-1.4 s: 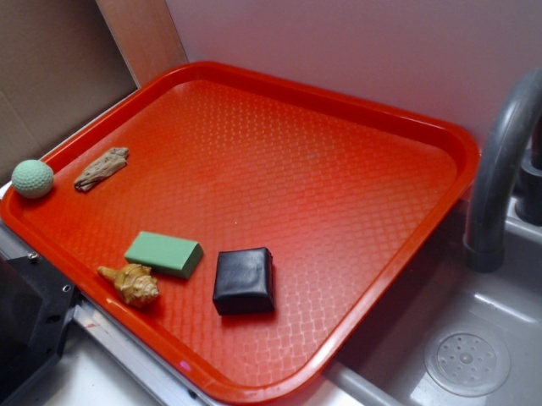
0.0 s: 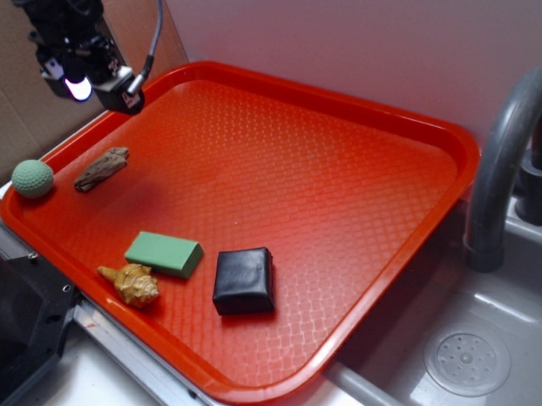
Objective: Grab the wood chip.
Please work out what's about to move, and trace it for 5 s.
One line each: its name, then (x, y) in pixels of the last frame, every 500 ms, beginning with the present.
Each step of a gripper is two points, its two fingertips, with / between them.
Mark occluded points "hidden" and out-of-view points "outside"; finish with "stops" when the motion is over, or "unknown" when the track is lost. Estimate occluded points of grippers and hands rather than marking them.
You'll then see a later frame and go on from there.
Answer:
brown wood chip: (102, 168) (102, 168) (102, 169) (102, 170) (102, 169) (102, 169) (102, 169) (105, 170) (107, 168) (87, 102) (68, 37)
robot's right gripper: (87, 89)/(130, 97) (97, 110)/(139, 117) (97, 142)/(138, 155) (90, 149)/(132, 166) (67, 165)/(101, 185) (69, 164)/(102, 185) (85, 161)/(118, 182) (100, 160)/(125, 174) (105, 159)/(124, 170) (113, 148)/(134, 157) (105, 54)/(130, 56)

